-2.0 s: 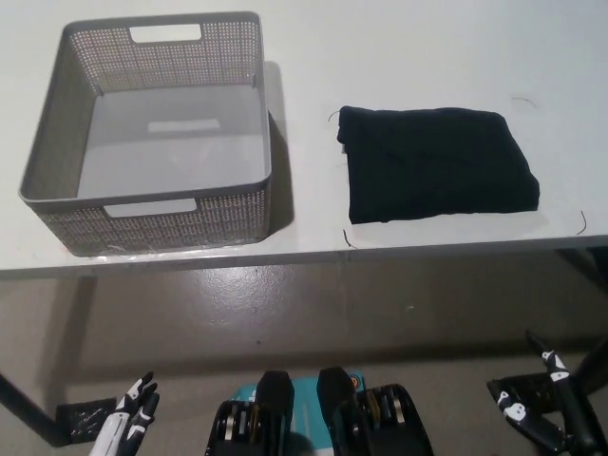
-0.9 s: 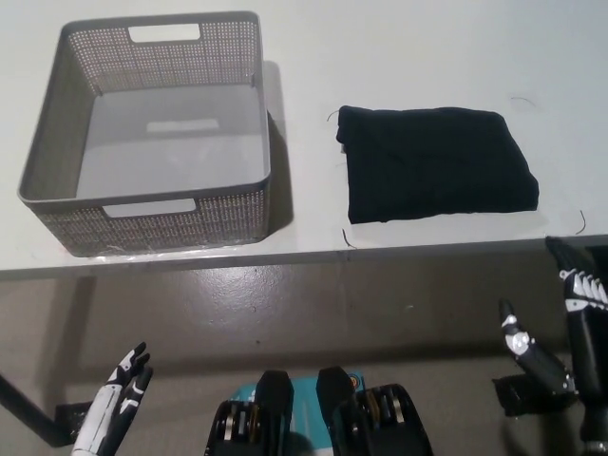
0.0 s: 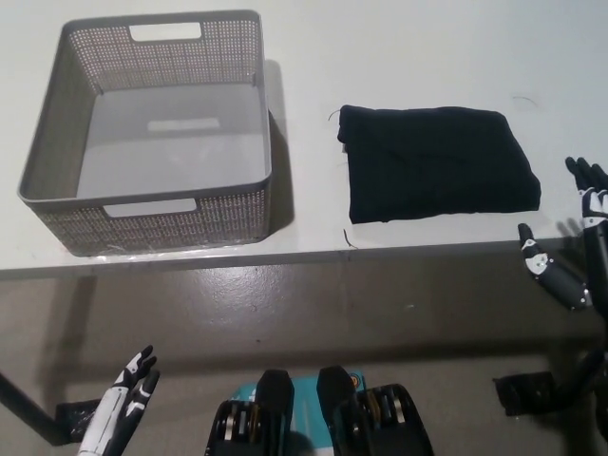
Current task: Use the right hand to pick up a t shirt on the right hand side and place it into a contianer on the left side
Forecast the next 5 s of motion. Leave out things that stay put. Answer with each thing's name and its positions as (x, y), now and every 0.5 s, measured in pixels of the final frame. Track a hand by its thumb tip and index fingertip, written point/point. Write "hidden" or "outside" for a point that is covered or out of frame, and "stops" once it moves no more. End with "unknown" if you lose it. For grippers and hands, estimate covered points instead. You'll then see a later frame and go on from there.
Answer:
left robot hand: (157, 371)/(151, 347) (159, 377)/(153, 352) (163, 379)/(158, 354) (164, 380)/(160, 355) (166, 387)/(161, 362) (165, 394)/(161, 370) (168, 393)/(164, 369) (168, 385)/(165, 360) stops
right robot hand: (523, 225)/(568, 159) (502, 213)/(533, 150) (465, 233)/(496, 166) (442, 248)/(472, 178) (427, 244)/(457, 172) (425, 203)/(448, 133) (426, 205)/(454, 128) (427, 209)/(457, 131) (442, 211)/(467, 140) (448, 217)/(483, 150) (458, 201)/(476, 155)

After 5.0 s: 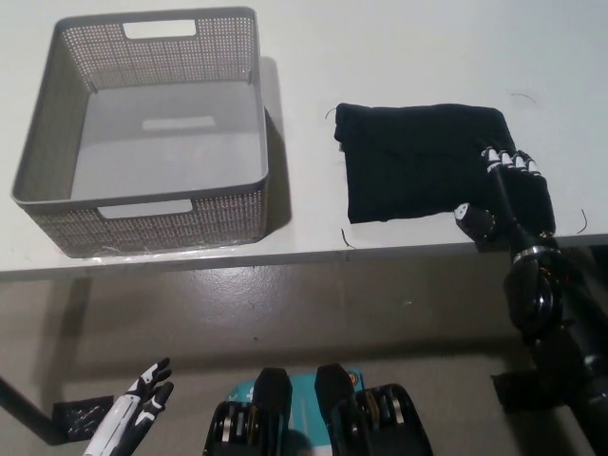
folded black t-shirt: (434, 162) (420, 162) (395, 113) (333, 35) (232, 28) (167, 49) (149, 94) (177, 139) stops
left robot hand: (171, 384)/(168, 359) (171, 384)/(168, 360) (171, 385)/(168, 360) (175, 388)/(172, 363) (197, 394)/(192, 367) (231, 403)/(228, 374) (243, 410)/(242, 378) (243, 413)/(241, 384) (226, 409)/(223, 382) (198, 404)/(194, 381) (189, 413)/(185, 391)
right robot hand: (458, 201)/(476, 155) (454, 176)/(466, 140) (437, 124)/(453, 91) (391, 47)/(407, 11) (300, 29)/(312, 0) (230, 36)/(241, 6) (157, 61)/(175, 9) (132, 80)/(165, 0) (222, 63)/(271, 0) (355, 75)/(411, 10) (441, 227)/(483, 124)

